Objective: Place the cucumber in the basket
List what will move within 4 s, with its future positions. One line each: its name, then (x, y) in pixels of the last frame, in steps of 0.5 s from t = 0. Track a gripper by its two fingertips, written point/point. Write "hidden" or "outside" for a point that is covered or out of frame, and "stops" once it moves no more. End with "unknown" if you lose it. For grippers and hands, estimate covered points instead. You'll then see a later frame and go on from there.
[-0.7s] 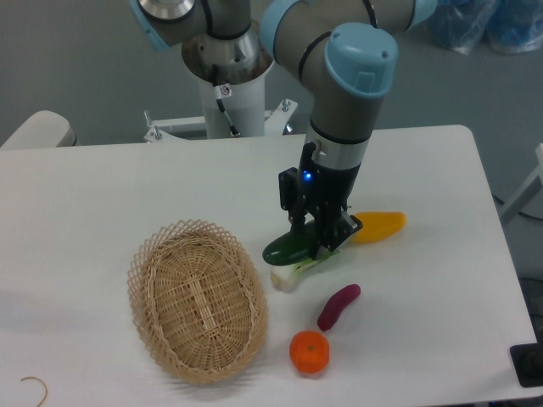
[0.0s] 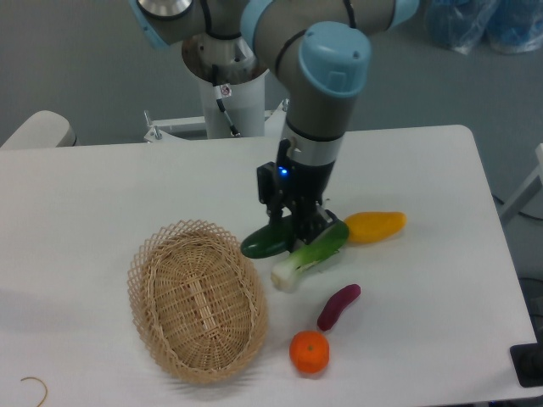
dark green cucumber: (285, 234) (237, 254) (189, 274) (191, 292) (197, 303) (196, 313) (197, 311) stops
black two-finger gripper: (279, 226)/(299, 246) (231, 247)/(250, 263) (182, 268)/(201, 280) (182, 288)/(203, 295) (185, 297)/(212, 304) (188, 291)/(237, 303) (261, 263)/(311, 282) (334, 235)/(384, 260) (374, 220)/(425, 248)

